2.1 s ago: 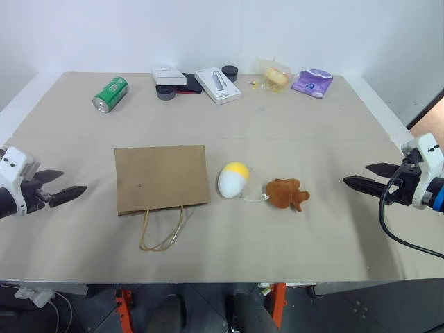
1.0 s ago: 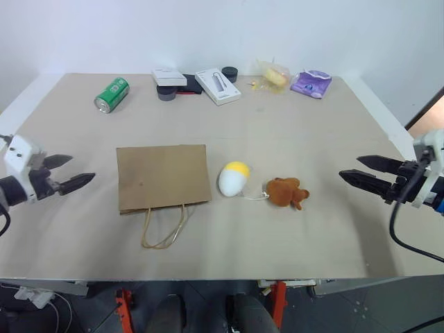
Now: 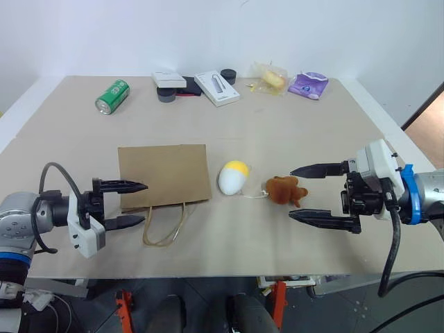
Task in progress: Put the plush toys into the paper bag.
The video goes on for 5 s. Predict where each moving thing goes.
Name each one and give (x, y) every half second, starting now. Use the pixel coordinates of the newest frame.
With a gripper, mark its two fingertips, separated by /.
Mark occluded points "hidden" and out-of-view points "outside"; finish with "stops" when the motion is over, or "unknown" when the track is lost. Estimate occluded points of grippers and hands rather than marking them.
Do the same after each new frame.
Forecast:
brown paper bag: (164, 178) (164, 178) (164, 176) (166, 171) (169, 167) (168, 165) (168, 163) (165, 160) (166, 159) stops
brown plush bear: (286, 191) (286, 191) (286, 191) (283, 190) (279, 189) (279, 189) (279, 189) (279, 189) hidden (261, 178) (188, 167)
white and yellow plush egg: (233, 178) (233, 178) (233, 178) (233, 176) (232, 173) (232, 168) (232, 168) (230, 167) (230, 167) (230, 167) hidden
left gripper: (148, 187)/(146, 219) (155, 196)/(151, 221) (169, 209)/(168, 212) (179, 189)/(178, 193) (186, 172)/(186, 176) (162, 120)/(165, 123) (154, 114)/(158, 117) (163, 135)/(166, 137) (164, 129)/(168, 132) (162, 123)/(166, 126) (159, 119)/(162, 121)
right gripper: (290, 173)/(289, 214) (289, 175)/(288, 216) (287, 174)/(285, 215) (242, 173)/(238, 197) (187, 171)/(182, 176) (192, 165)/(179, 182) (194, 165)/(182, 184) (208, 157)/(191, 186) (253, 164)/(240, 182) (265, 174)/(257, 182) (190, 165)/(185, 171)

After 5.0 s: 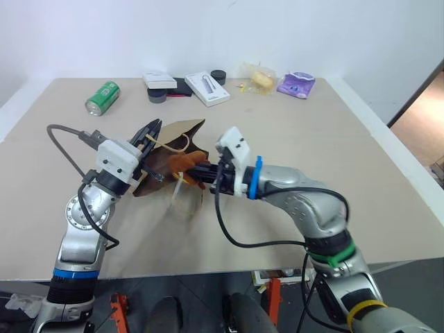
brown plush bear: (188, 167) (179, 162) (171, 164) (166, 164) (166, 162) (164, 160) hidden hidden hidden hidden hidden
white and yellow plush egg: hidden hidden (222, 166) (221, 166) (220, 154) (203, 145) (166, 162) (155, 166) (165, 176) (167, 176) (166, 171)
right gripper: (190, 165)/(185, 171) (188, 156)/(178, 169) (188, 153)/(173, 176) (209, 153)/(197, 172) (227, 146)/(219, 153) (211, 139)/(206, 144) (172, 154)/(166, 160) (165, 157)/(155, 170) (210, 166)/(198, 194) (192, 182)/(195, 209) (187, 190)/(190, 195)

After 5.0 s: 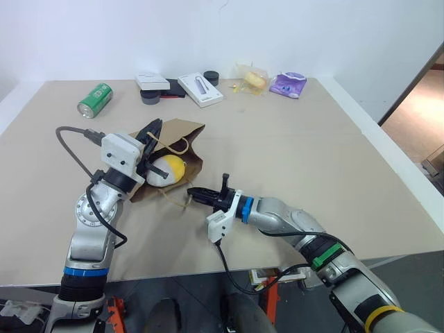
brown paper bag: (164, 158) (168, 155) (170, 156) (169, 165) (168, 173) (168, 182) (169, 185) (170, 189) stops
white and yellow plush egg: (166, 171) (171, 153) (163, 148) (163, 156) (163, 163) (164, 172) (168, 176) (171, 181) stops
left gripper: (159, 118)/(162, 121) (149, 108)/(153, 111) (133, 89)/(137, 91) (140, 98)/(153, 103) (144, 104)/(167, 113) (150, 116)/(179, 127) (155, 121)/(179, 132) (159, 126)/(180, 136) (152, 135)/(168, 149) (127, 138)/(141, 151) (97, 157)/(110, 171)
right gripper: (187, 190)/(190, 195) (198, 144)/(199, 148) (209, 121)/(206, 126) (217, 120)/(209, 136) (228, 117)/(212, 146) (234, 114)/(214, 151) (233, 114)/(213, 151) (233, 114)/(212, 151) (232, 113)/(212, 151) (238, 124)/(220, 155) (251, 179)/(243, 189)

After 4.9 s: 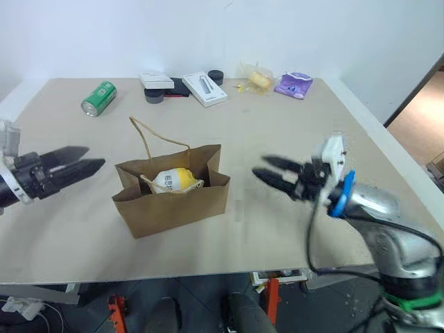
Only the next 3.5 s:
brown paper bag: (170, 189) (166, 185) (165, 178) (165, 178) (166, 177) (170, 176) (187, 185) (210, 199)
white and yellow plush egg: (174, 182) (167, 177) (165, 170) (165, 171) (162, 171) hidden hidden (214, 192)
left gripper: (90, 148)/(105, 161) (117, 177)/(125, 196) (126, 187)/(137, 209) (131, 191)/(148, 211) (140, 190)/(164, 207) (151, 187)/(164, 194) (168, 193)/(173, 195) (187, 205)/(190, 207)
right gripper: (262, 157)/(251, 170) (219, 203)/(217, 207) (198, 182)/(196, 185) (181, 190)/(179, 194) (161, 182)/(159, 185) (176, 179)/(174, 182) (233, 160)/(232, 173) (289, 142)/(292, 171)

